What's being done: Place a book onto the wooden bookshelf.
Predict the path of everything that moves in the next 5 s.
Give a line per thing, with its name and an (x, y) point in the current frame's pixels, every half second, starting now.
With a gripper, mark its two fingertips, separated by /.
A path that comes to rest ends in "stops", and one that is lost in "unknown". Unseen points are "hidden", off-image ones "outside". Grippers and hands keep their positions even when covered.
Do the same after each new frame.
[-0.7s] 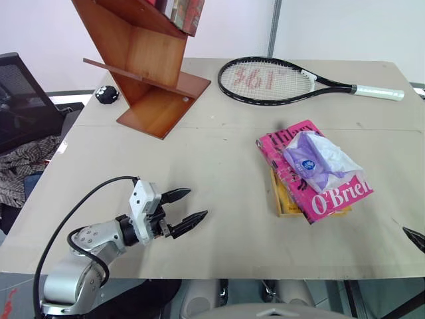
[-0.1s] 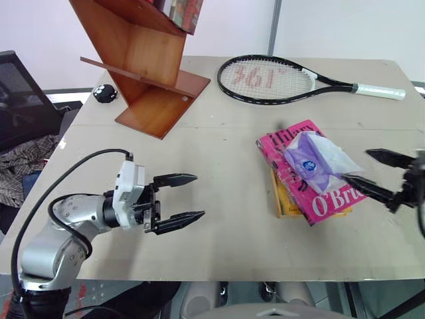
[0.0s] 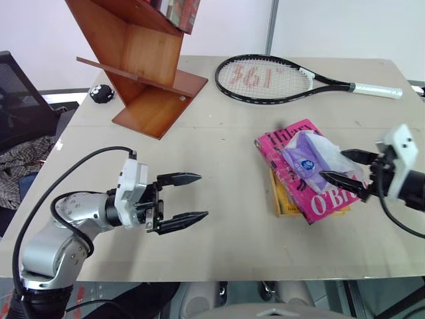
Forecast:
purple and white tissue pack: (321, 161) (369, 163) (404, 174) (411, 185) stops
pink book: (313, 170) (313, 170) (313, 170) (313, 170) (310, 171) (302, 171) (292, 172) (283, 172) (268, 175) stops
yellow book: (307, 173) (307, 173) (307, 173) (307, 173) (306, 173) (300, 173) (292, 173) (284, 173) stops
left gripper: (202, 177)/(209, 213) (223, 169)/(226, 211) (253, 163)/(254, 211) (244, 167)/(250, 204) (216, 175)/(229, 198) (207, 176)/(223, 197) (204, 174)/(219, 196) (201, 171)/(215, 195) (193, 178)/(207, 202) (184, 192)/(197, 207) (228, 177)/(227, 187)
right gripper: (319, 172)/(340, 152) (374, 172)/(385, 162) (411, 181)/(415, 178) (401, 162)/(408, 158) (356, 160)/(361, 155) (330, 168)/(332, 165) (326, 164)/(328, 161) (322, 159)/(325, 157) (314, 161)/(316, 158) (340, 203)/(352, 175) (341, 226)/(354, 185)

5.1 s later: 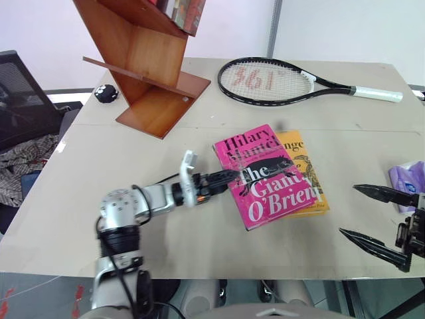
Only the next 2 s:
pink book: (265, 175) (233, 125) (202, 74) (173, 49) (155, 59)
left gripper: (240, 173)/(235, 181) (207, 117)/(202, 130) (174, 61)/(170, 79) (148, 34)/(144, 52) (137, 49)/(134, 63)
right gripper: (339, 229)/(353, 186) (332, 215)/(346, 175) (325, 202)/(340, 163) (323, 185)/(342, 144) (329, 164)/(354, 116)

